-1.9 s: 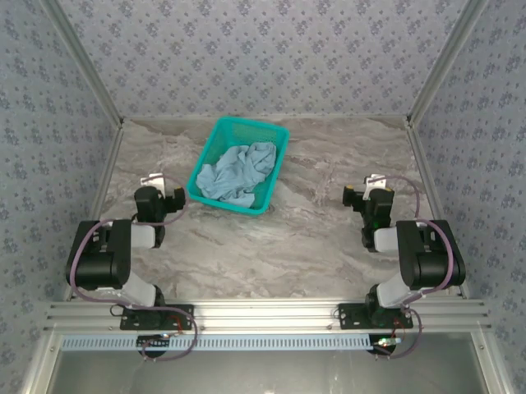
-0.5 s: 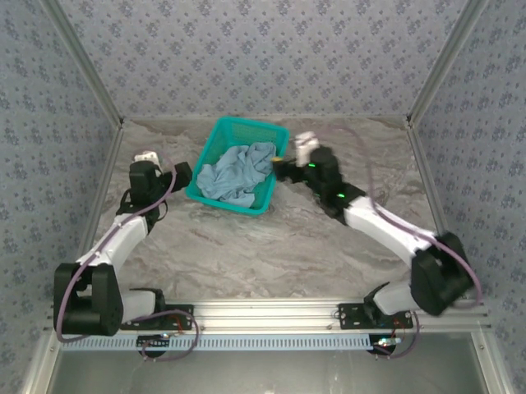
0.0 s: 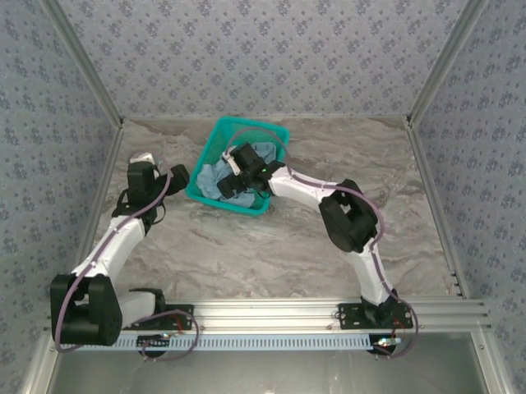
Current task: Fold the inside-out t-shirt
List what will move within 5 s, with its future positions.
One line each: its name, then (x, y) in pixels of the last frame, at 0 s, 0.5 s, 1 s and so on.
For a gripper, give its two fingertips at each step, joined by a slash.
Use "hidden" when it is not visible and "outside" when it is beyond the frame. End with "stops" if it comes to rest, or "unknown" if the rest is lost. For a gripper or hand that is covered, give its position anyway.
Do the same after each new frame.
light blue t-shirt: (235, 173) (234, 173) (239, 157) (275, 89) (327, 126) (325, 144) (279, 156) (265, 172) (265, 172) (281, 179) (276, 182)
teal plastic basket: (238, 165) (238, 165) (237, 164) (237, 164) (201, 149) (127, 148) stops
robot's left gripper: (156, 181)/(181, 170) (154, 183)/(178, 171) (162, 179)/(186, 167) (199, 152)/(213, 151) (167, 139)/(171, 140) (80, 136)/(92, 137) (136, 122)/(153, 119) (219, 164)/(235, 164) (224, 167)/(239, 168) (241, 172)/(261, 182) (252, 170)/(257, 172)
robot's right gripper: (225, 185)/(247, 170) (225, 176)/(238, 169) (238, 145)/(240, 144) (296, 68)/(298, 68) (334, 95)/(337, 95) (334, 111)/(337, 111) (271, 128)/(289, 123) (298, 168)/(317, 168) (281, 183)/(283, 183) (272, 137)/(272, 137) (267, 144)/(267, 145)

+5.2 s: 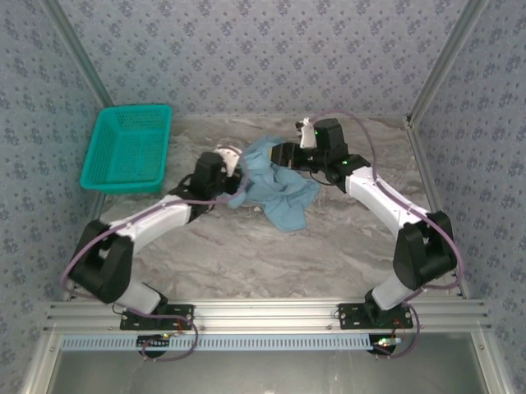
light blue t-shirt: (275, 184) (256, 186) (250, 185) (253, 182) (260, 160) (316, 195) (371, 197) (368, 185) (372, 184) (354, 171) (320, 157)
robot's left gripper: (237, 169)/(237, 169) (210, 184)/(210, 184) (210, 185)/(210, 185) (200, 165)/(201, 165) (162, 122)/(163, 122) (183, 107)/(183, 107) (253, 158)/(261, 159) (309, 184)/(318, 188) (324, 183)/(332, 186) (311, 177)/(311, 177) (229, 115)/(230, 115)
robot's right gripper: (270, 154)/(282, 156) (288, 191)/(304, 186) (283, 199)/(292, 194) (309, 162)/(310, 162) (380, 115)/(381, 115) (388, 81)/(388, 81) (356, 103)/(357, 103) (378, 101)/(378, 101) (381, 101)/(382, 101) (386, 99)/(386, 99) (424, 94)/(425, 94)

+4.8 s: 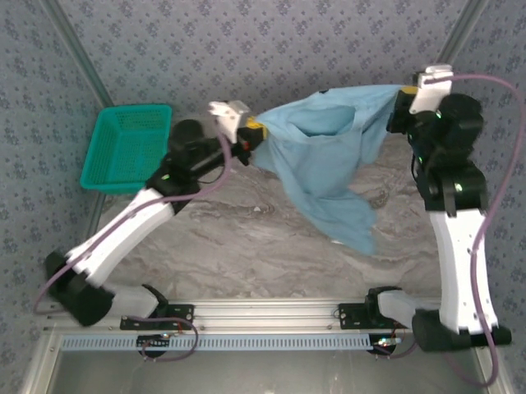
light blue t-shirt: (325, 152) (311, 166) (292, 182) (280, 212) (281, 210) (281, 205) (280, 196) (279, 190) stops
robot's left gripper: (267, 124)/(267, 124) (196, 123)/(196, 123) (188, 84)/(188, 84) (207, 114)/(220, 116) (216, 147)/(230, 146) (214, 162)/(227, 159) (210, 148)/(224, 144) (298, 222)/(307, 237) (304, 247)/(308, 264) (306, 256)/(307, 259) (302, 246)/(302, 246)
robot's right gripper: (405, 90)/(406, 90) (439, 95)/(440, 94) (395, 66)/(396, 65) (327, 118)/(340, 115) (306, 159)/(324, 159) (304, 171)/(317, 174) (301, 151)/(315, 155) (337, 180)/(353, 187) stops

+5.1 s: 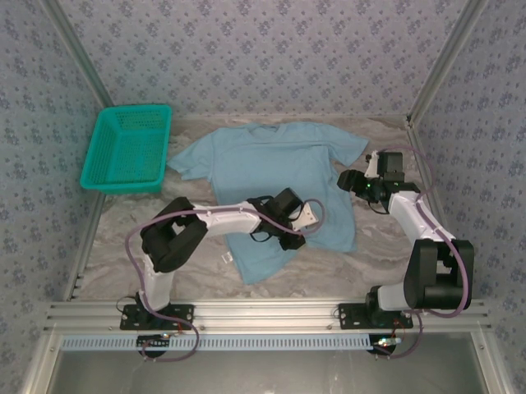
light blue t-shirt: (278, 189) (279, 190) (279, 190) (279, 190) (279, 190) (279, 190) (278, 188) (276, 186) (271, 180) stops
robot's left gripper: (300, 241)/(302, 244) (310, 246)/(314, 262) (314, 246)/(317, 265) (316, 244)/(317, 252) (313, 240)/(316, 247) (314, 245)/(315, 249) (304, 226)/(304, 226) (291, 187)/(291, 187) (291, 171)/(291, 171) (288, 172)/(288, 172) (289, 180)/(289, 180)
robot's right gripper: (341, 181)/(356, 188) (341, 181)/(356, 188) (341, 182)/(356, 189) (341, 182)/(356, 189) (340, 182)/(356, 189) (340, 182)/(356, 189) (344, 179)/(360, 184) (290, 240)/(298, 237) (275, 221)/(281, 218) (275, 208)/(280, 205) (274, 206)/(279, 204)

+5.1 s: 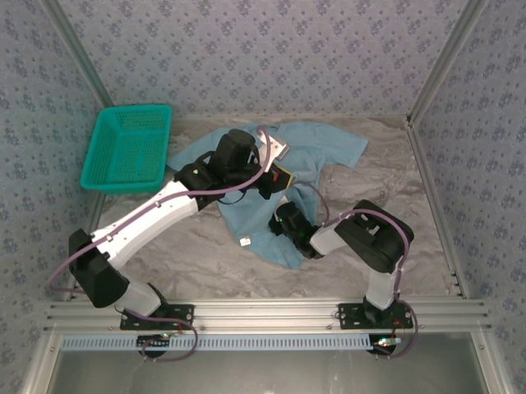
robot's left gripper: (291, 178)/(291, 178) (291, 179)/(291, 179) (289, 186)/(289, 186) (296, 183)/(296, 183) (313, 175)/(313, 175) (335, 188)/(335, 188) (328, 189)/(328, 189) (309, 167)/(309, 167) (280, 155)/(280, 155) (287, 158)/(287, 158) (259, 133)/(259, 133)
robot's right gripper: (273, 210)/(277, 208) (274, 206)/(279, 203) (273, 196)/(279, 193) (267, 183)/(277, 179) (254, 173)/(266, 170) (260, 171)/(273, 170) (262, 186)/(275, 184) (262, 184)/(278, 182) (265, 175)/(282, 175) (263, 173)/(281, 174) (278, 183)/(279, 183)

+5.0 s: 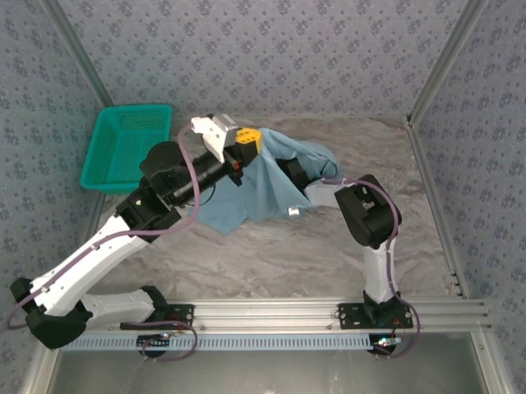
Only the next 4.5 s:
light blue t-shirt: (263, 179) (267, 180) (265, 176) (265, 175) (276, 170) (283, 165) (282, 176) (281, 195) (295, 182) (288, 155)
robot's left gripper: (259, 134)/(259, 134) (245, 124)/(245, 124) (260, 128)/(260, 128) (255, 125)/(255, 125) (200, 102)/(200, 102) (212, 124)/(212, 124) (208, 144)/(208, 144) (219, 151)/(234, 153) (262, 187)/(273, 192) (260, 206)/(270, 213)
robot's right gripper: (278, 182)/(279, 182) (280, 186)/(289, 186) (275, 180)/(293, 180) (279, 182)/(279, 182) (287, 184)/(287, 184) (276, 166)/(276, 166) (265, 167)/(265, 166) (270, 173)/(270, 173) (274, 142)/(274, 142) (282, 90)/(282, 90)

